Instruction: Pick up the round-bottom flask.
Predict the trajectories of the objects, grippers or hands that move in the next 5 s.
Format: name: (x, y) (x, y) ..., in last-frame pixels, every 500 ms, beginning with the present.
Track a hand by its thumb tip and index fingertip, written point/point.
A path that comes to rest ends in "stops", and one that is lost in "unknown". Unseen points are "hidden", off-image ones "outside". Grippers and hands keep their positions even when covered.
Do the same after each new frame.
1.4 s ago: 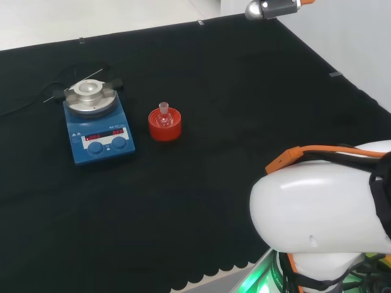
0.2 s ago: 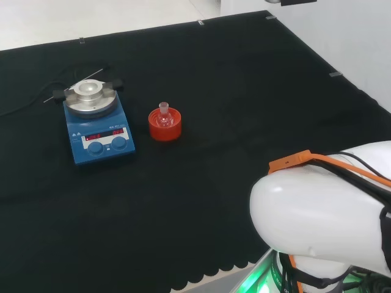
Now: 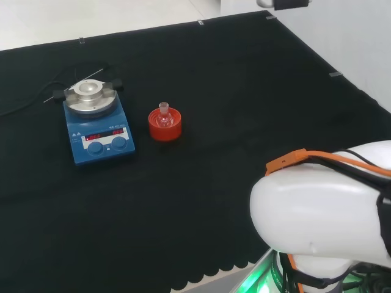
five-fingered robot hand: outside outside (193, 26)/(211, 4) (186, 26)/(203, 5) (176, 28)/(191, 9) (171, 31)/(185, 13) (166, 34)/(180, 17) (164, 39)/(176, 23) (169, 53)/(175, 34) (170, 60)/(175, 42) (164, 74)/(169, 58)

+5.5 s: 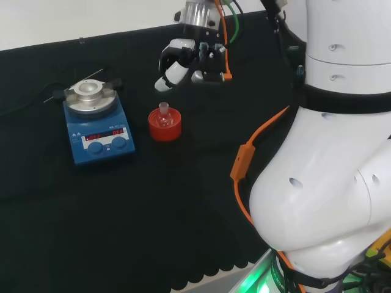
five-fingered robot hand: (158, 86)/(162, 73) (159, 92)/(165, 79) (160, 96)/(166, 83) (158, 103)/(164, 90) (156, 110)/(161, 97) (156, 114)/(160, 101) (155, 118)/(157, 104) (156, 119)/(156, 105) (159, 122)/(158, 105) (161, 122)/(161, 105) (163, 120)/(162, 105)

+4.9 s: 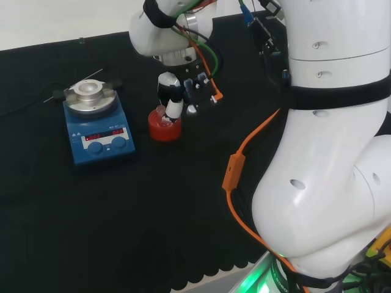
small glass round-bottom flask: (164, 118) (164, 118) (164, 118) (164, 118) (164, 118) (164, 118) (164, 118) (164, 118) (163, 115) (162, 111) (162, 105)
five-fingered robot hand: (164, 120)/(163, 105) (161, 119)/(159, 104) (160, 119)/(159, 105) (159, 118)/(159, 106) (158, 120)/(158, 107) (157, 121)/(157, 108) (157, 121)/(158, 109) (157, 121)/(159, 110) (157, 118)/(159, 107) (156, 112)/(158, 102) (156, 105)/(158, 95)

